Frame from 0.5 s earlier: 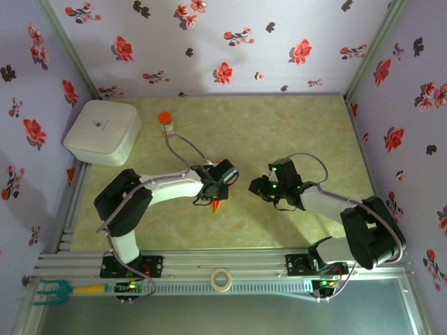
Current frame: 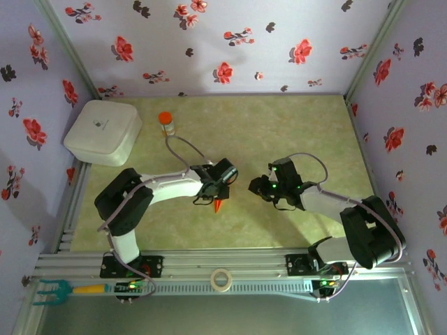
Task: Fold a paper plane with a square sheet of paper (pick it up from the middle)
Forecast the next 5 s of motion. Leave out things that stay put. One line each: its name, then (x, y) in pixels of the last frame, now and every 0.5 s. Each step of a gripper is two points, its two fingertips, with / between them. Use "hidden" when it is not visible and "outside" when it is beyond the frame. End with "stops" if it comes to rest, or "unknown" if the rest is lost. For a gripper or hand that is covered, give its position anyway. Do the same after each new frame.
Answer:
robot's left gripper: (217, 193)/(221, 193) (218, 195)/(221, 195) (220, 193)/(226, 193) (220, 194)/(228, 193) (220, 194)/(229, 193) (218, 193)/(229, 191) (202, 172)/(219, 169) (119, 166)/(145, 160) (124, 158)/(149, 157) (119, 159)/(143, 155) (119, 158)/(143, 154)
robot's right gripper: (249, 188)/(254, 191) (249, 188)/(254, 191) (250, 189)/(255, 192) (251, 190)/(256, 193) (253, 190)/(258, 193) (256, 187)/(261, 190) (274, 162)/(288, 168) (310, 157)/(330, 162) (300, 156)/(324, 161) stops

